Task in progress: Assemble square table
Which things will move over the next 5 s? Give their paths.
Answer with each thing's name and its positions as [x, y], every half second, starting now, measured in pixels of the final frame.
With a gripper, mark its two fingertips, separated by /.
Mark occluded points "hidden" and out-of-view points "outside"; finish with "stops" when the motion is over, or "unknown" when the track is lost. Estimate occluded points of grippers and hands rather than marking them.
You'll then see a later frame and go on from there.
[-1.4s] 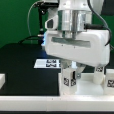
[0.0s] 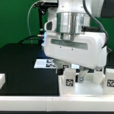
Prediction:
white table leg with tags: [70, 82] [70, 82] [70, 82] [70, 82] [69, 81] [68, 81] [68, 81] [67, 81] [66, 80] [64, 79] [64, 79]
white square tabletop with attached legs: [86, 85] [86, 85] [86, 85] [86, 85] [85, 85] [85, 84] [85, 84] [85, 84] [84, 84] [83, 83] [83, 83]
gripper: [62, 75]/[78, 81] [61, 75]/[81, 80] [67, 76]/[75, 79] [69, 76]/[71, 79] [71, 77]/[68, 79] [69, 75]/[68, 81] [65, 70]/[77, 77] [59, 72]/[81, 77] [63, 73]/[74, 76] [61, 71]/[70, 75] [58, 68]/[68, 72]

